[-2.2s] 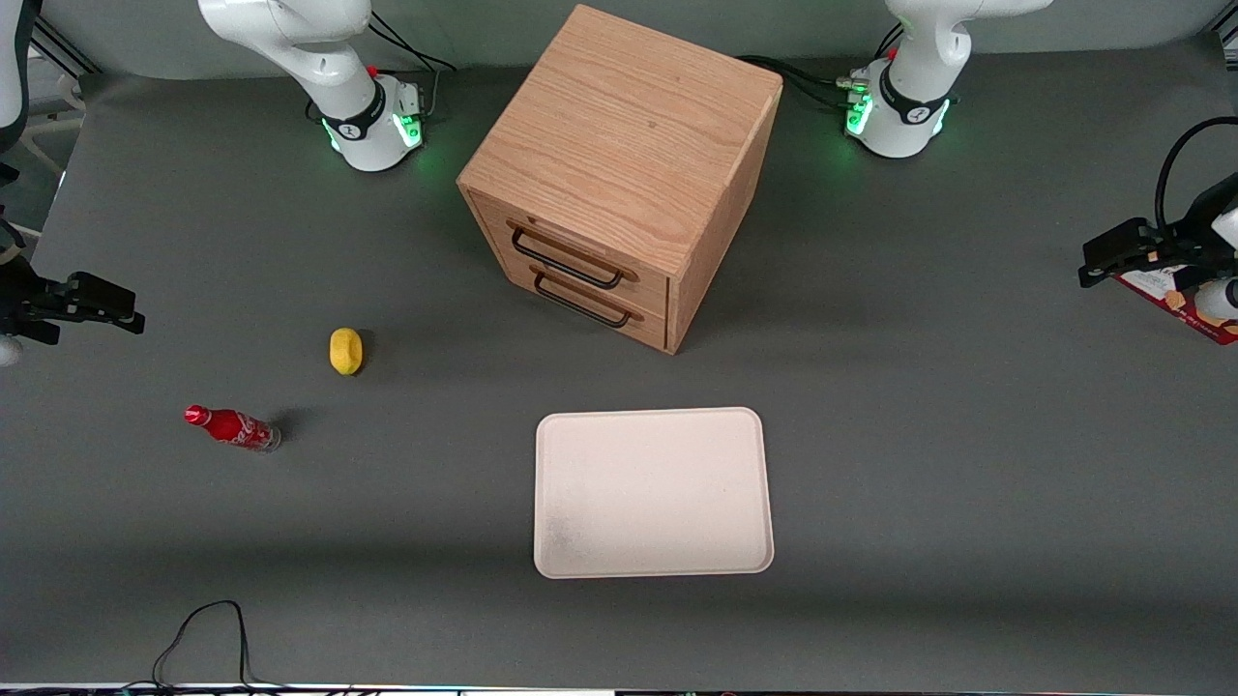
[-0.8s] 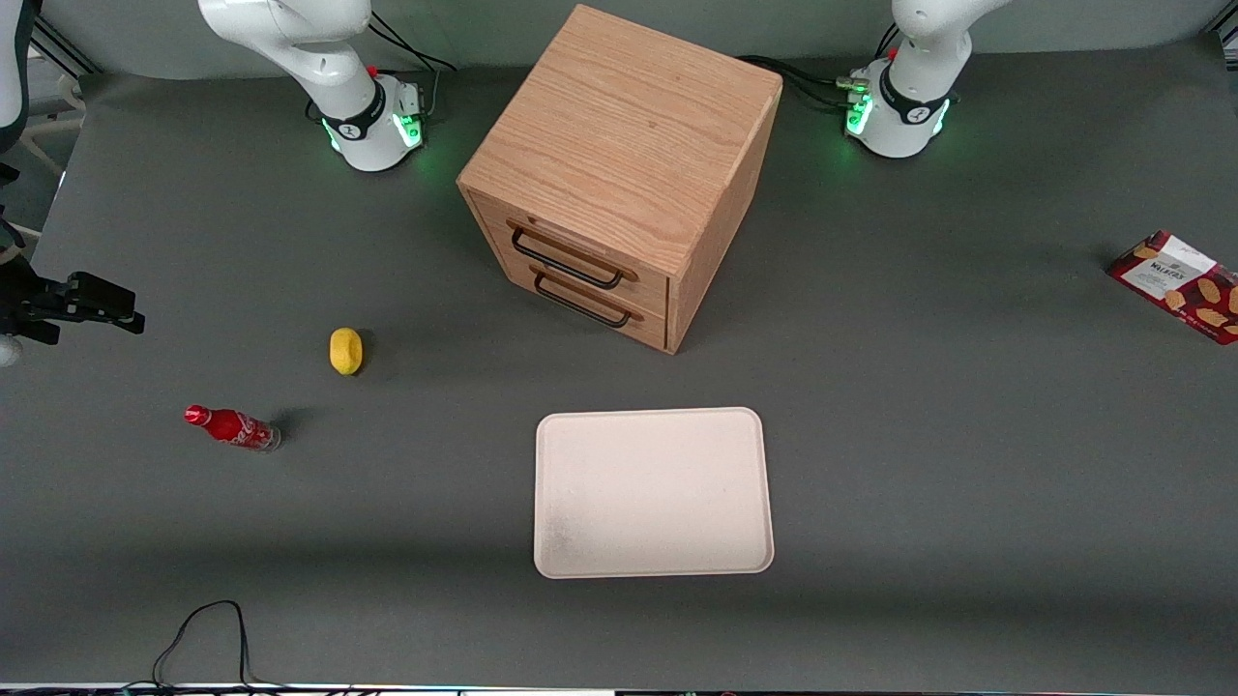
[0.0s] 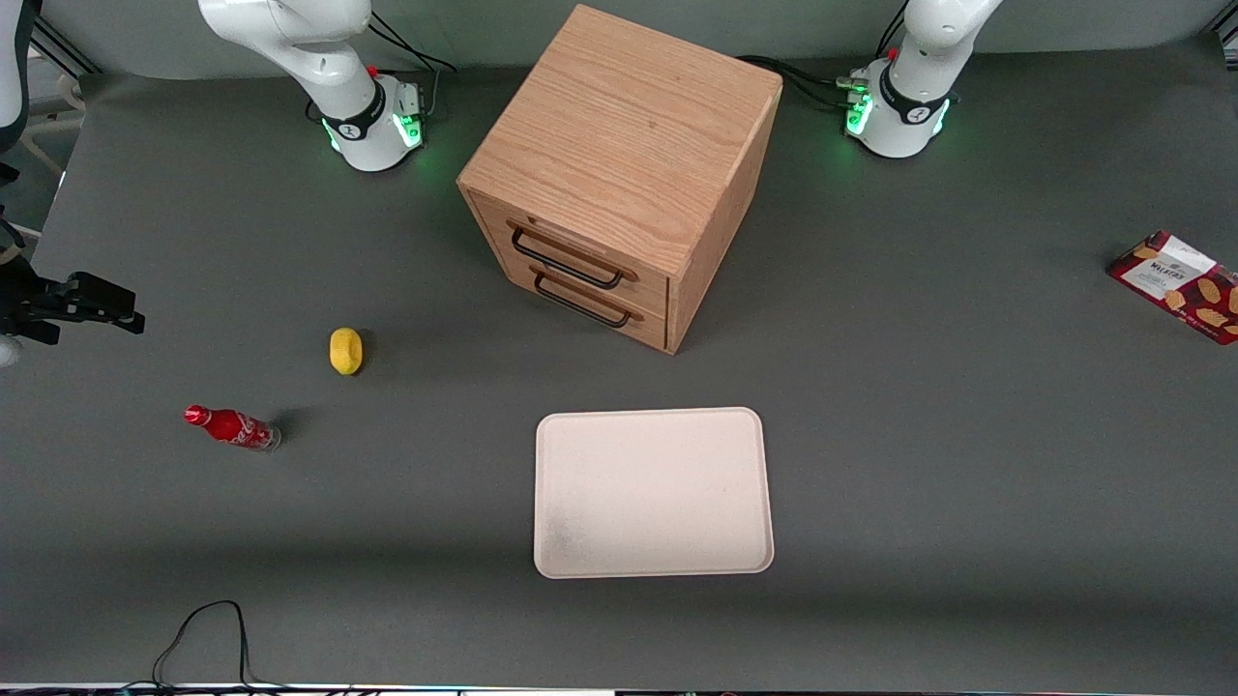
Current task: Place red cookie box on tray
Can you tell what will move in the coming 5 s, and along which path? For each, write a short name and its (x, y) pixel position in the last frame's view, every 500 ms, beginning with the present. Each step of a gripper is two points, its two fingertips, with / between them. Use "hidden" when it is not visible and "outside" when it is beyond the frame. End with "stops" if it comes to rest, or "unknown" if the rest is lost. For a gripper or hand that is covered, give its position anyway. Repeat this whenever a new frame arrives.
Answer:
red cookie box: (1184, 288) (1184, 288) (1184, 288) (1184, 288) (1184, 288) (1185, 288) (1194, 283) (1219, 271) hidden hidden hidden
gripper: outside outside (1236, 267)/outside (1206, 285)/(1224, 246) (1190, 292)/(1207, 254) (1187, 288)/(1196, 269) (1196, 284)/(1197, 282) outside outside outside outside

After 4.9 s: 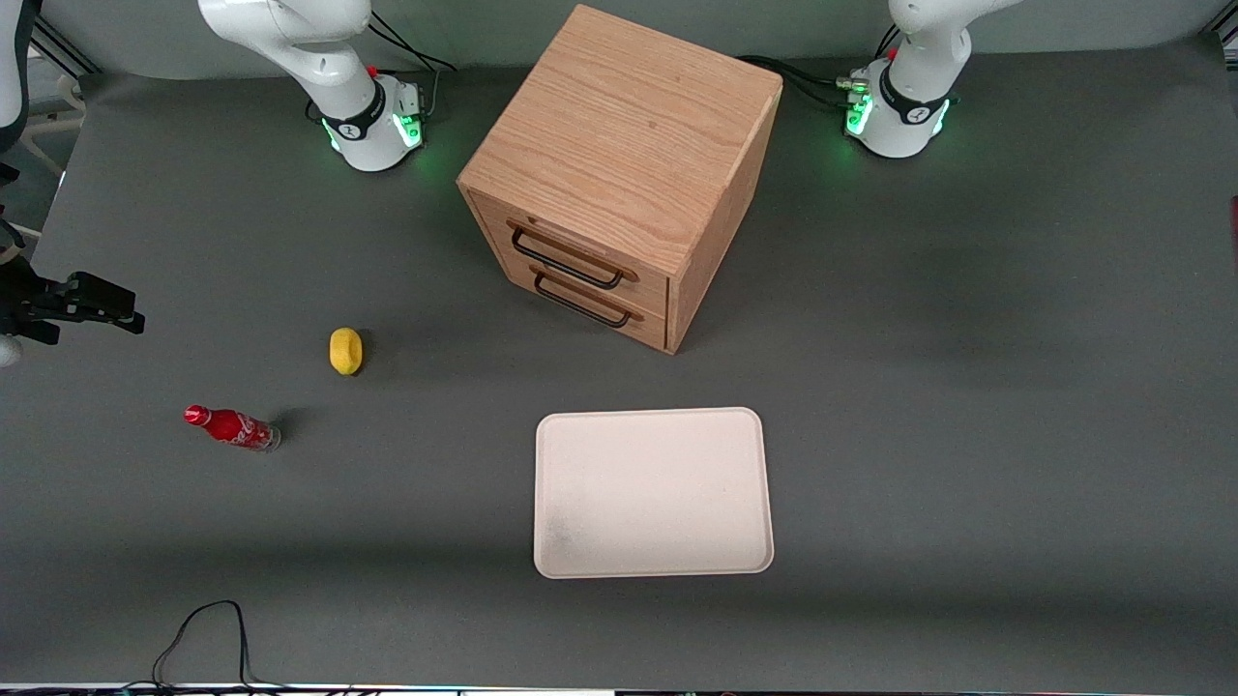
red cookie box: hidden hidden (899, 408) (853, 428) (808, 448) (763, 467) (748, 477) stops
gripper: outside (1081, 343)/(1084, 343) (893, 400)/(896, 400) (781, 403)/(785, 403) (753, 448)/(755, 448) (760, 461)/(762, 461) (742, 470)/(745, 470) (741, 475)/(743, 475) (730, 476)/(765, 476) (748, 442)/(811, 439) (877, 353)/(957, 344)

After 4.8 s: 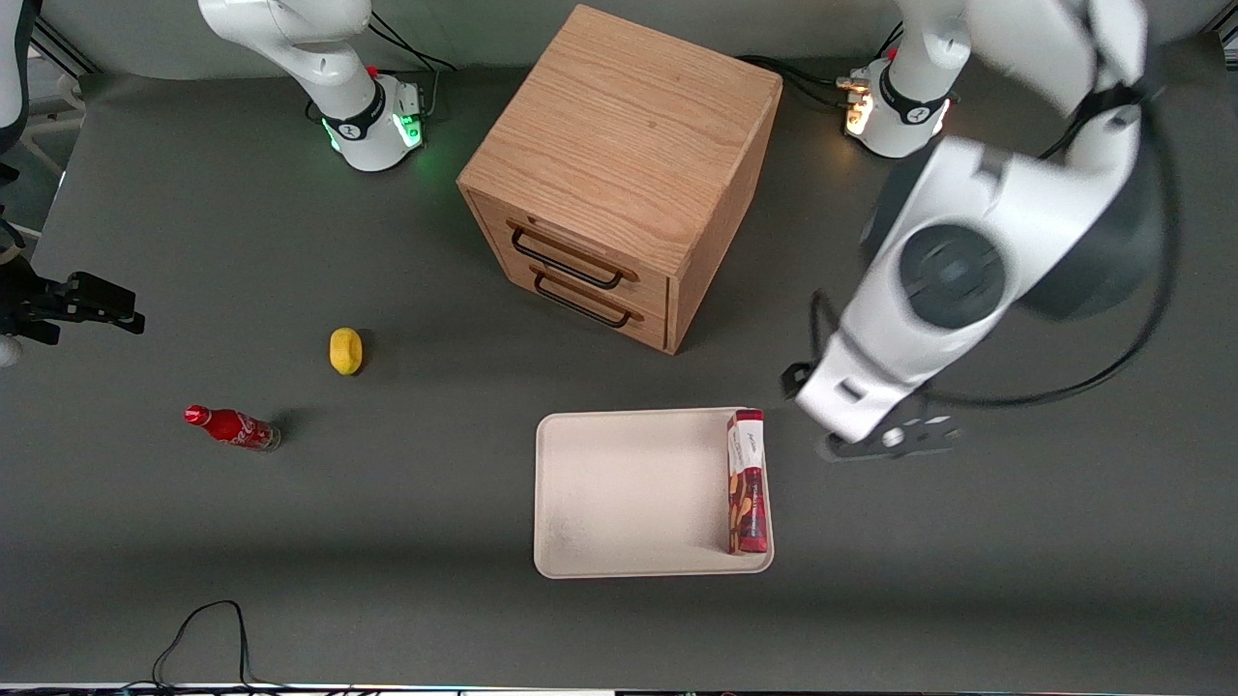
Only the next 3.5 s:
gripper: (808, 393)/(882, 385) (1011, 301)/(1096, 300) (1055, 288)/(1141, 290) (1052, 319)/(1137, 317) (1052, 307)/(1133, 302) (1055, 289)/(1137, 285) stops

